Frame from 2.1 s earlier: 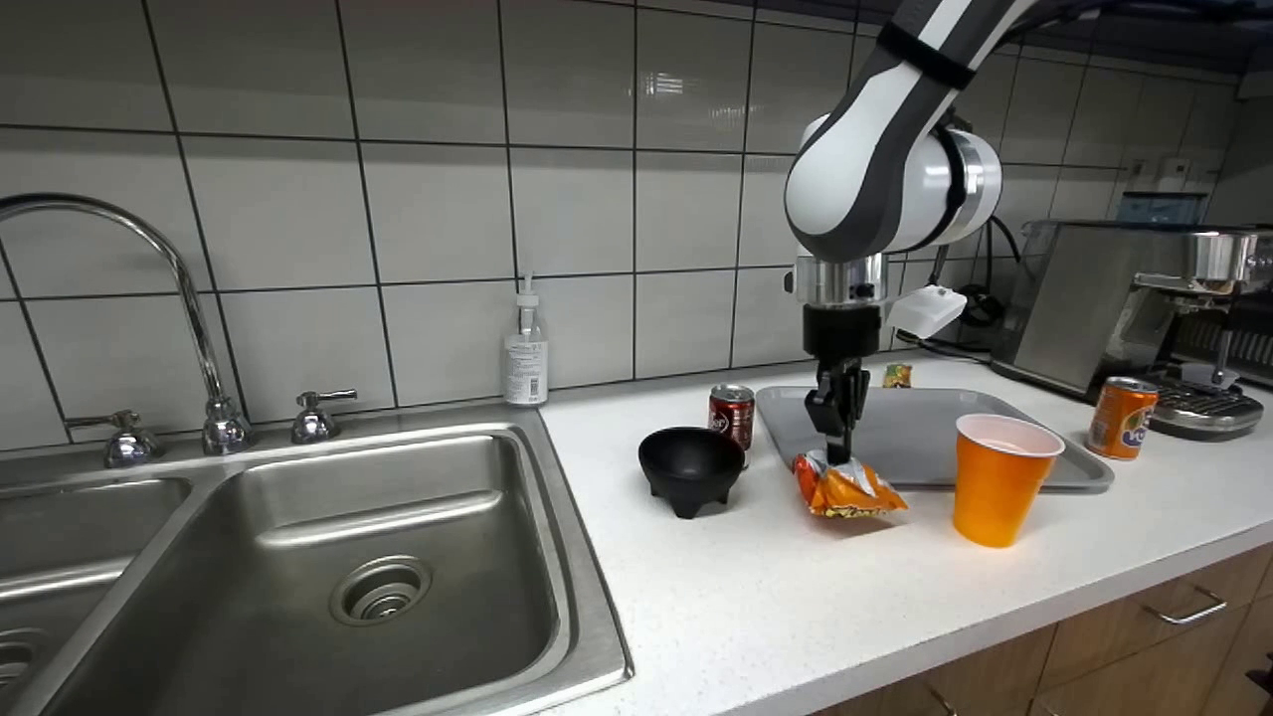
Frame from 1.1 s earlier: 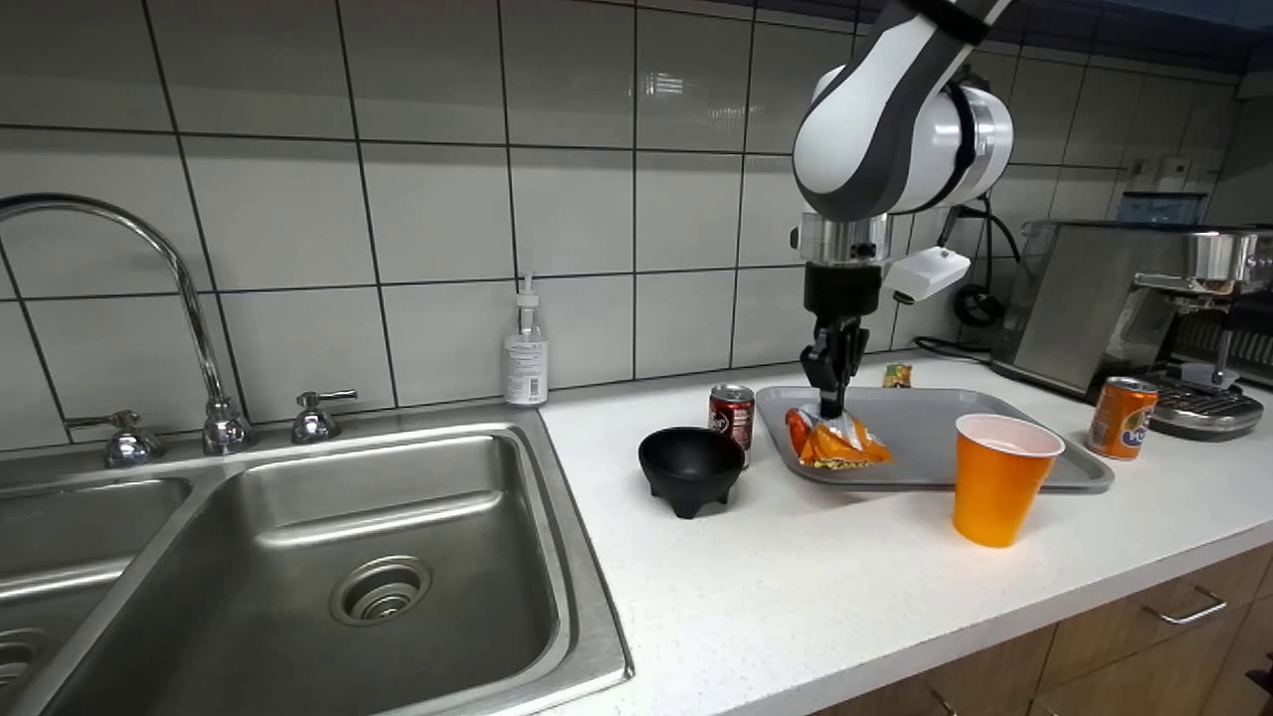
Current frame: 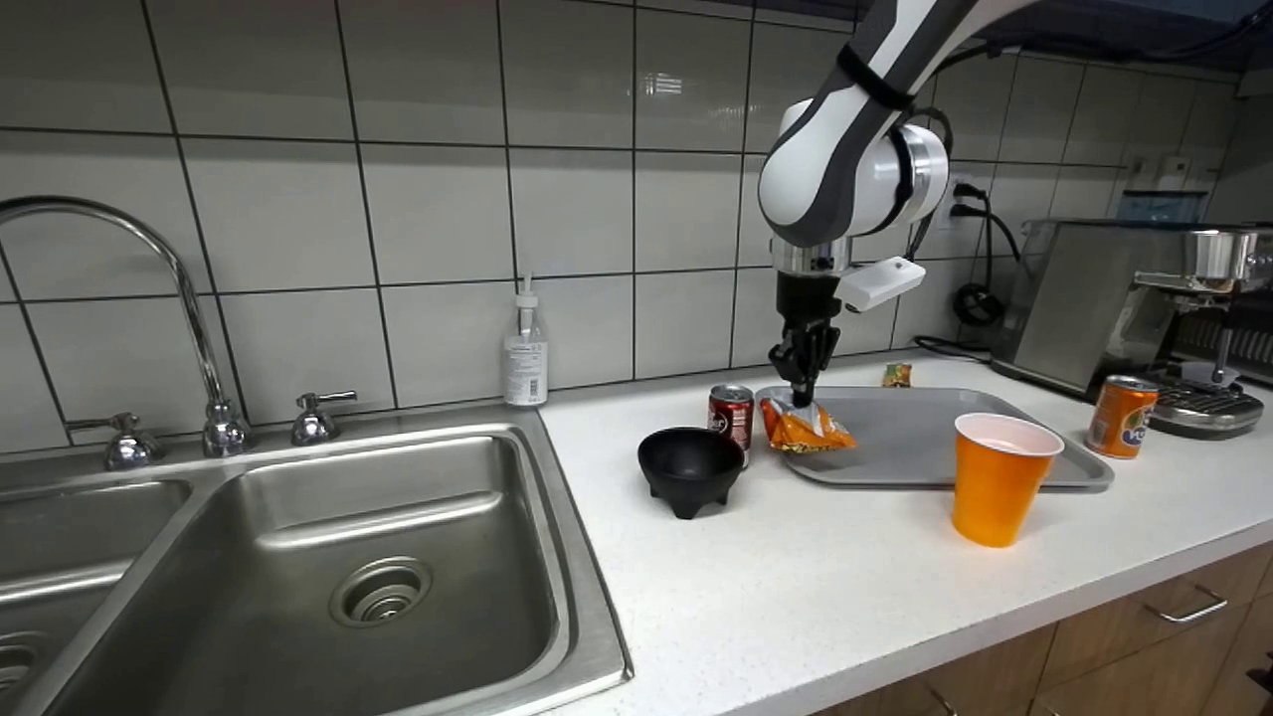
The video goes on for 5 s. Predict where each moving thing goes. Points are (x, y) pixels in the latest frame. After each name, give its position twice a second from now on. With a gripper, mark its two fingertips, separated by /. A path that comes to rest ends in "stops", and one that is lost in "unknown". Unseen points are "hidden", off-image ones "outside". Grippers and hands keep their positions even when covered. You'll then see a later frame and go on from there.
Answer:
gripper: (804, 405)/(804, 405) (825, 403)/(825, 403) (823, 405)/(823, 405) (823, 405)/(823, 405) (829, 401)/(819, 407) (839, 379)/(811, 398) (855, 365)/(820, 386) (883, 361)/(842, 382) (924, 362)/(875, 383) (981, 386)/(920, 406) (1016, 414)/(951, 436)

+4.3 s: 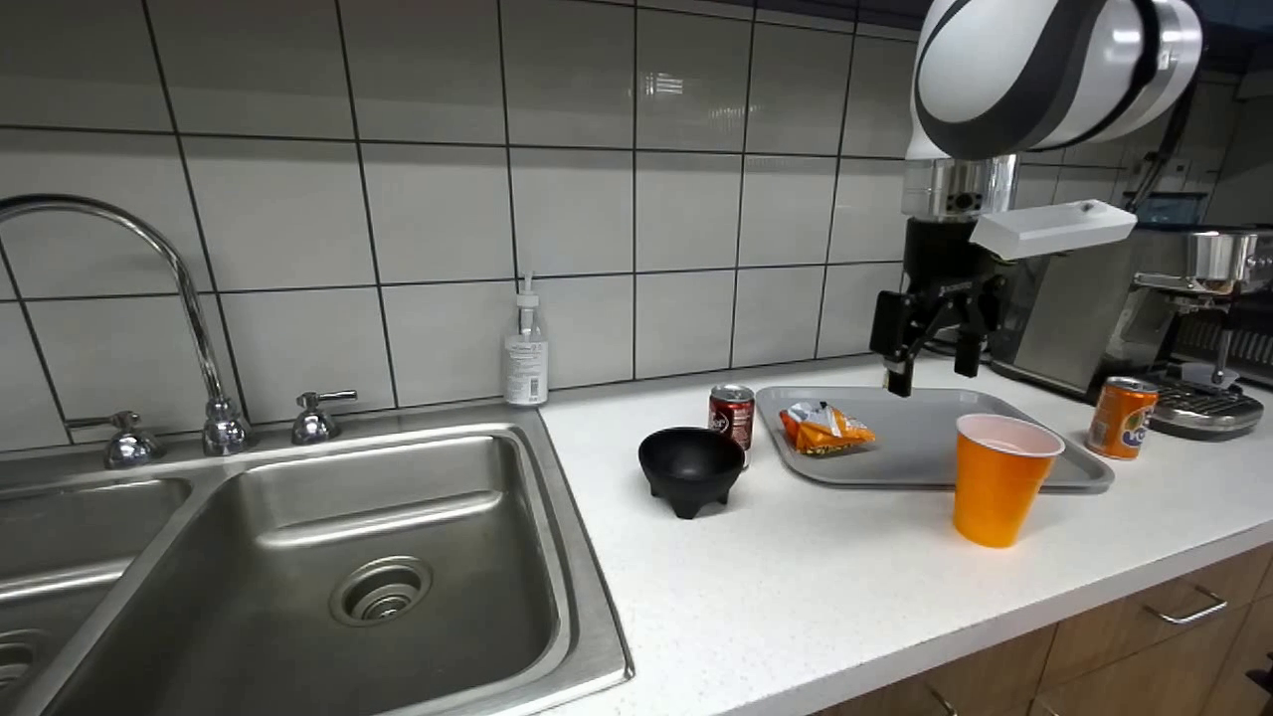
orange plastic cup: (1000, 477) (1000, 477) (1000, 477) (1000, 477) (1000, 477) (993, 479) (981, 469) (964, 442) (946, 415) (931, 404) (917, 404)
gripper: (960, 374)/(903, 394) (1010, 409)/(946, 430) (1012, 418)/(947, 438) (993, 430)/(930, 450) (984, 446)/(930, 464) (966, 458)/(948, 464) (955, 453)/(952, 454) (941, 423)/(937, 424) (924, 391)/(921, 392) (907, 371)/(904, 372) (896, 380)/(893, 381)

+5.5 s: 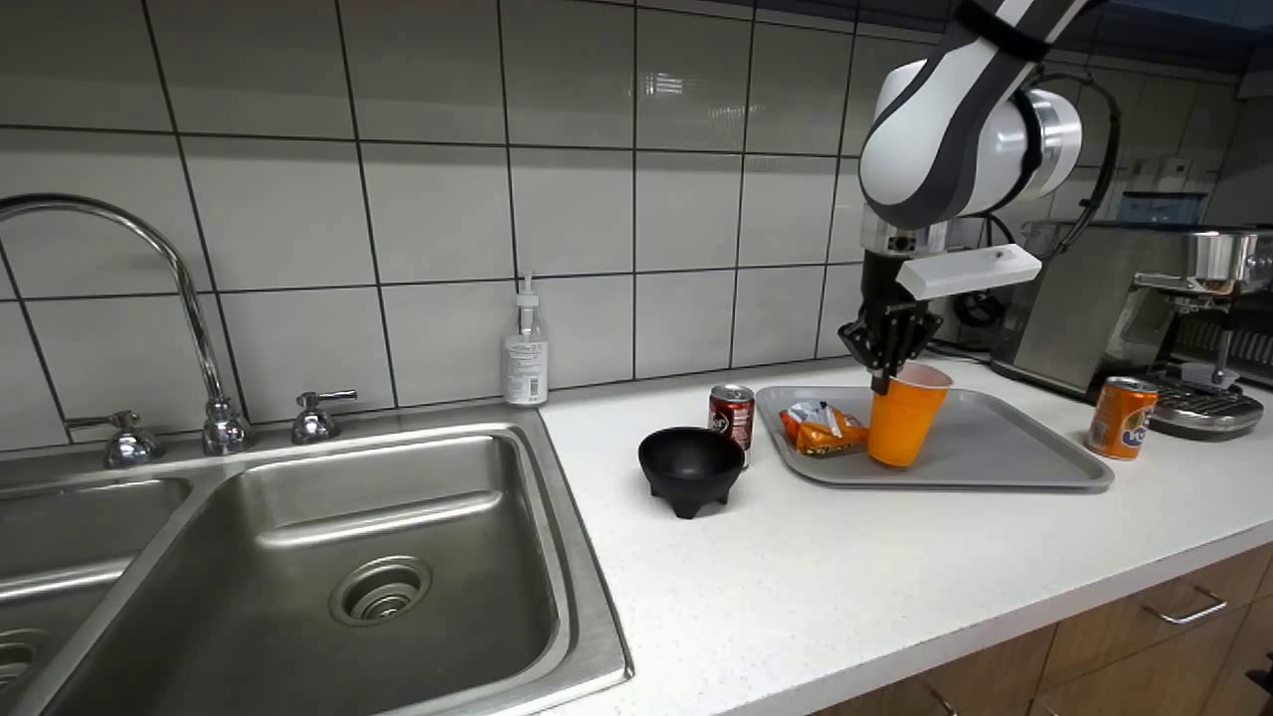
gripper: (883, 391)/(880, 392) (880, 394)/(877, 395) (889, 390)/(865, 397) (896, 364)/(844, 380) (903, 343)/(849, 358) (929, 336)/(873, 350) (941, 338)/(884, 351) (941, 338)/(884, 352) (939, 336)/(882, 349) (944, 324)/(884, 335) (940, 320)/(881, 329)

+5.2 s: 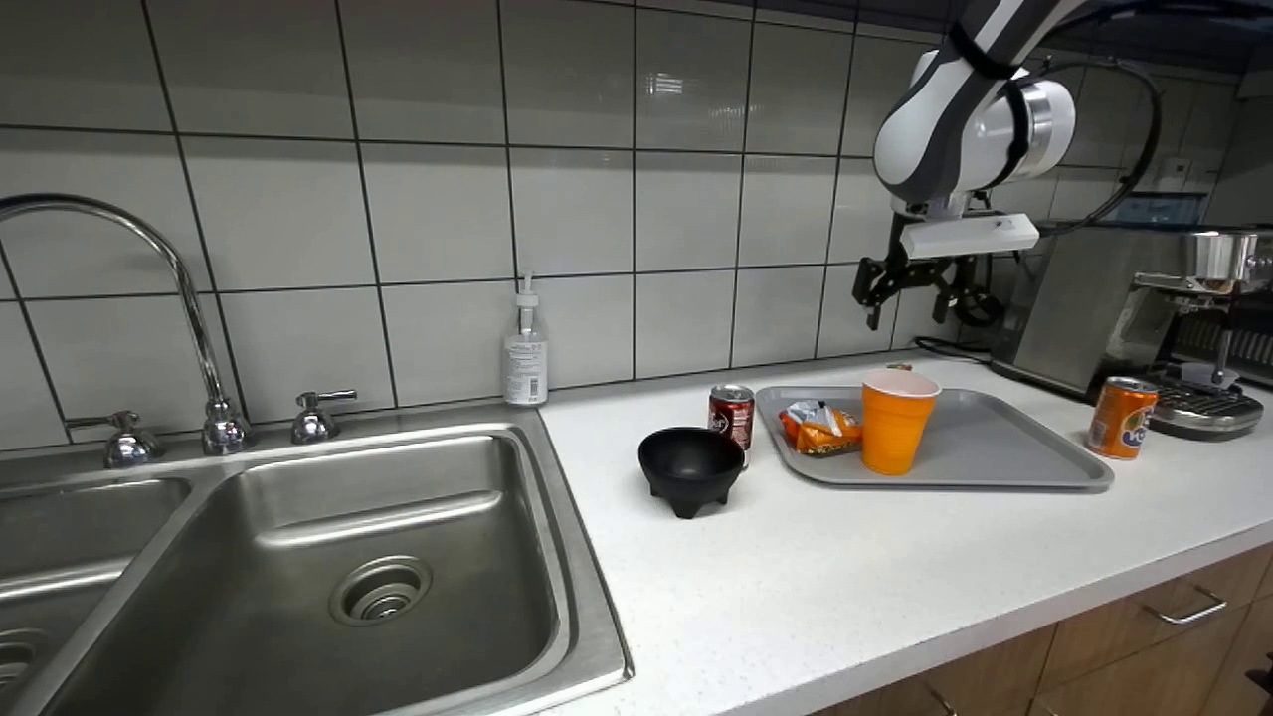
gripper: (935, 320)/(876, 328) (930, 324)/(872, 330) (925, 329)/(868, 333) (922, 329)/(866, 333) (920, 329)/(864, 332) (918, 329)/(863, 333) (926, 334)/(869, 337) (929, 337)/(872, 340) (937, 337)/(878, 339) (956, 338)/(893, 340) (991, 336)/(924, 338)

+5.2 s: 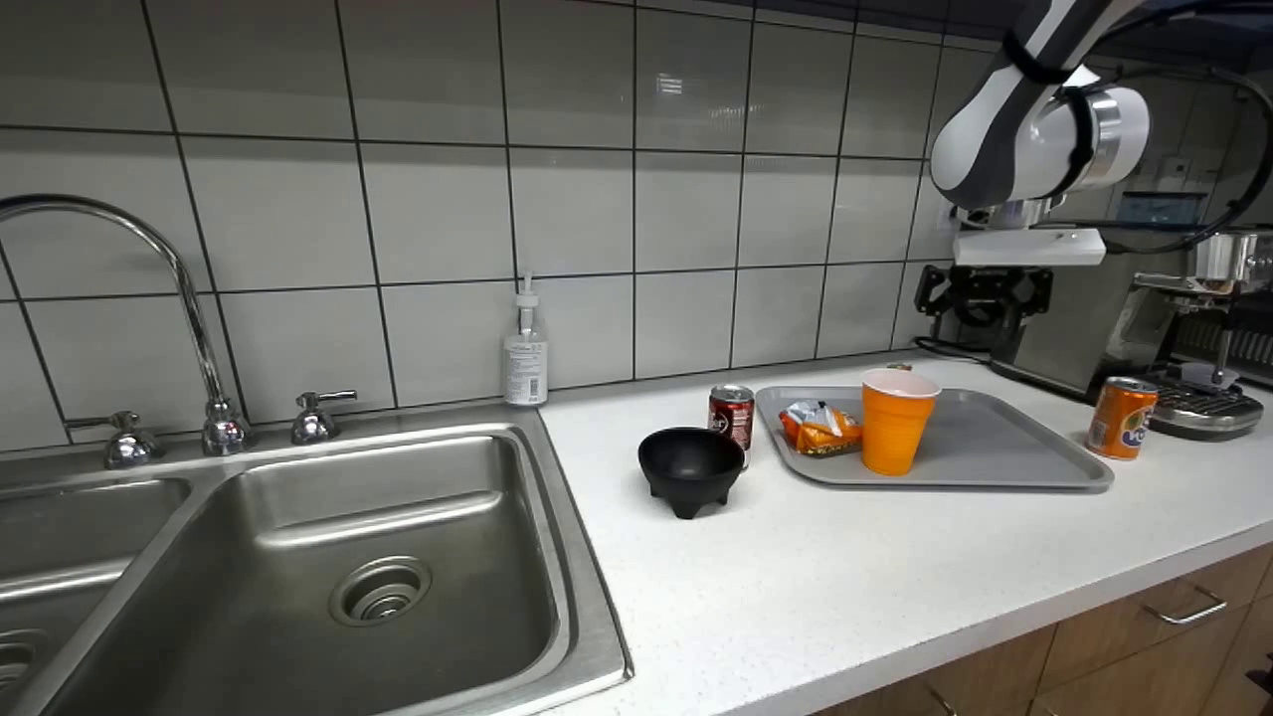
gripper: (1007, 338)/(938, 339) (1043, 340)/(970, 340) (1072, 340)/(996, 339) (1107, 341)/(1026, 337) (1147, 345)/(1061, 338) (1171, 364)/(1083, 355) (1190, 384)/(1101, 373) (1190, 391)/(1102, 379) (1185, 400)/(1099, 387) (1172, 405)/(1101, 395) (1161, 405)/(1106, 397)

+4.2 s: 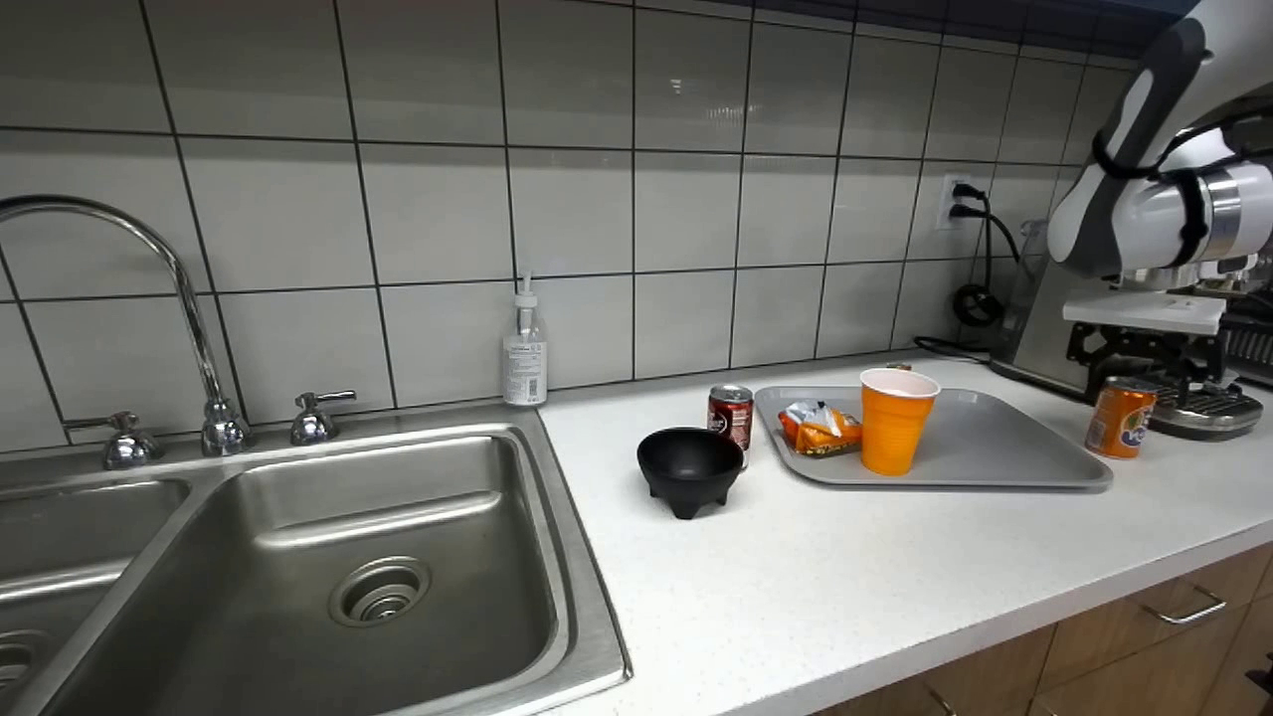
orange soda can: (1122, 418) (1122, 418) (1122, 418) (1111, 403) (1092, 383) (1065, 380) (1036, 381) (1006, 382) (998, 386) (990, 391) (991, 395)
gripper: (1182, 401)/(1097, 390) (1162, 405)/(1106, 397) (1160, 404)/(1104, 396) (1149, 391)/(1094, 384) (1131, 369)/(1077, 363) (1093, 358)/(1042, 354) (1061, 358)/(1011, 356) (1036, 365)/(987, 362) (1021, 371)/(972, 368) stops

